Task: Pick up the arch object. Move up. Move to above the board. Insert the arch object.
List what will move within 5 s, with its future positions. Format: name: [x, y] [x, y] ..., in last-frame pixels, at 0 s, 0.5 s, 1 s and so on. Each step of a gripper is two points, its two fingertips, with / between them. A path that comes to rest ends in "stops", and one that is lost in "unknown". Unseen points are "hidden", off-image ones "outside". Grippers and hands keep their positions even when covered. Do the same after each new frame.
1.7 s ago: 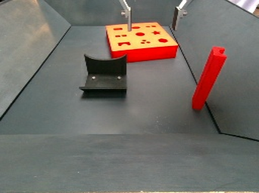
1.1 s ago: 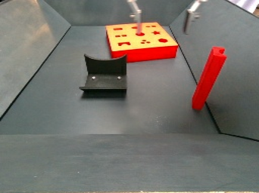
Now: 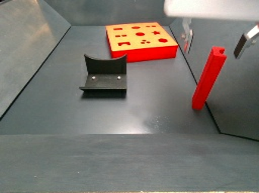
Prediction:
red arch peg: [209, 78] [206, 78] [204, 77] [204, 75] [205, 71] [210, 59] [221, 48] [237, 33] [245, 21] [229, 11] [194, 5]
gripper: [189, 53]/[231, 57] [186, 65]/[225, 71] [195, 68]/[213, 71] [196, 64]/[214, 67] [195, 63]/[213, 65] [201, 49]/[219, 52] [214, 36]/[235, 40] [237, 9]/outside outside outside outside

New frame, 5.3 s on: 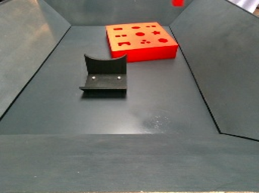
red arch peg: [178, 2] hidden hidden hidden hidden [136, 3] [130, 9] [126, 16] [124, 21] [123, 26] [123, 33]
gripper: outside outside outside outside outside outside outside outside/[123, 3] [122, 7]/[124, 11] [121, 14]/[123, 18] [121, 25]/[123, 29]

